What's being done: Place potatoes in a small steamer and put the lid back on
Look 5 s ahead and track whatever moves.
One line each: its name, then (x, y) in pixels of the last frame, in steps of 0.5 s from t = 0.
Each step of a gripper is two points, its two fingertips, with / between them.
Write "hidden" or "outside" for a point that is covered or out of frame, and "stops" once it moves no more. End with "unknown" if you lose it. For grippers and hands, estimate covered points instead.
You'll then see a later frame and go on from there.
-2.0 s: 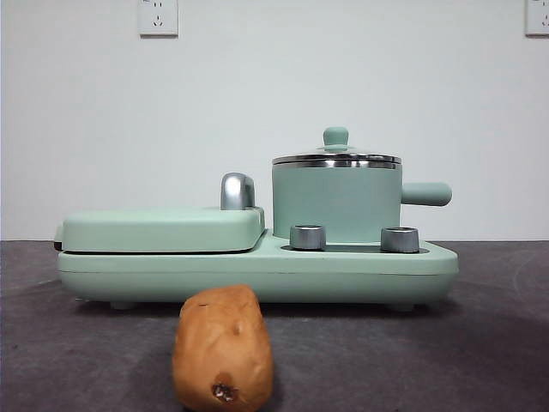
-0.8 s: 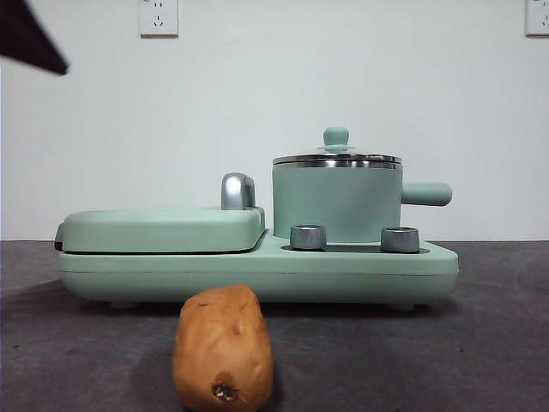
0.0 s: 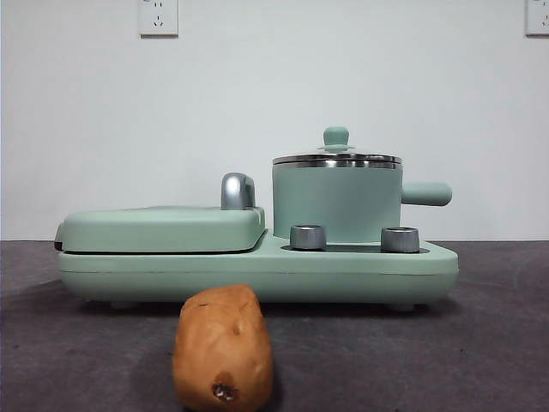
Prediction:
glass lid with green knob: (336, 152) (336, 152) (336, 152) (336, 152) (336, 152) (336, 152) (323, 134) (283, 85) (209, 24) (172, 21) (165, 24)
left gripper: outside (198, 24)/(246, 1) (266, 78)/(322, 41) (316, 132)/(374, 114) (314, 145)/(360, 136) (322, 143)/(352, 137) (312, 122)/(336, 118) (282, 76)/(306, 70) outside outside outside
right gripper: outside outside (455, 0)/(520, 3) (459, 0)/(524, 3) (460, 0)/(525, 4) (460, 0)/(525, 4) (457, 0)/(523, 5) (429, 7)/(499, 21) (270, 55)/(368, 122) (188, 194)/(314, 217) (156, 300)/(297, 300)

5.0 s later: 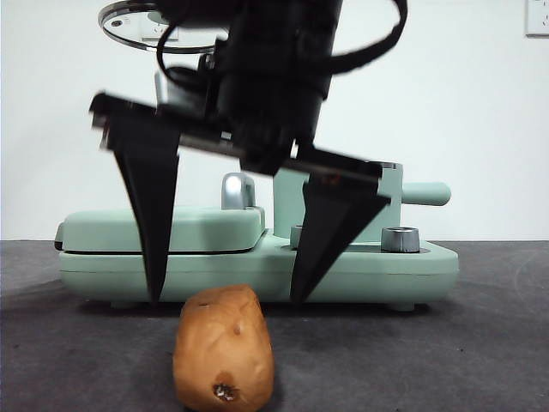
glass lid with green knob: (165, 24) (165, 24) (165, 24) (165, 24) (166, 23) (166, 23) (165, 24) (165, 24) (166, 24) (171, 23) (183, 21)
orange-brown potato: (223, 350) (226, 345) (240, 320) (268, 131) (344, 102) (336, 157) (338, 175) hidden hidden hidden hidden
right gripper: (154, 304)/(296, 303) (156, 361)/(292, 345) (192, 351)/(277, 315) (234, 155)/(300, 133) (321, 116)/(365, 105) (317, 168)/(355, 162) (321, 184)/(357, 179) (314, 177)/(354, 177) (313, 125)/(357, 131) (324, 11)/(369, 25) outside

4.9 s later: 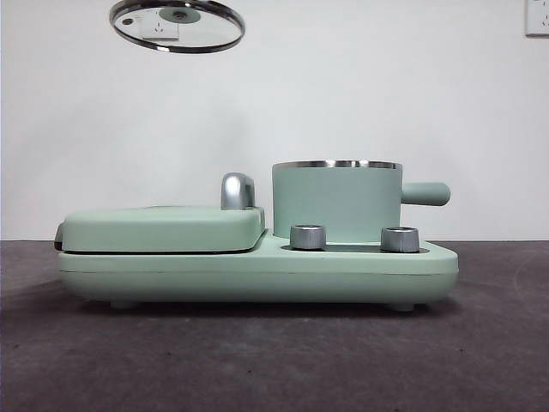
glass lid with green knob: (177, 22) (209, 16) (262, 29) (314, 82) (335, 133) (335, 146) (336, 149) stops
left gripper: outside outside (250, 12)/(278, 7) (300, 62)/(327, 58) (323, 118)/(347, 113) (323, 136)/(347, 132) (324, 139)/(349, 135) (325, 142)/(349, 138) (324, 142)/(348, 139) (303, 138)/(351, 130) (218, 25)/(273, 16)

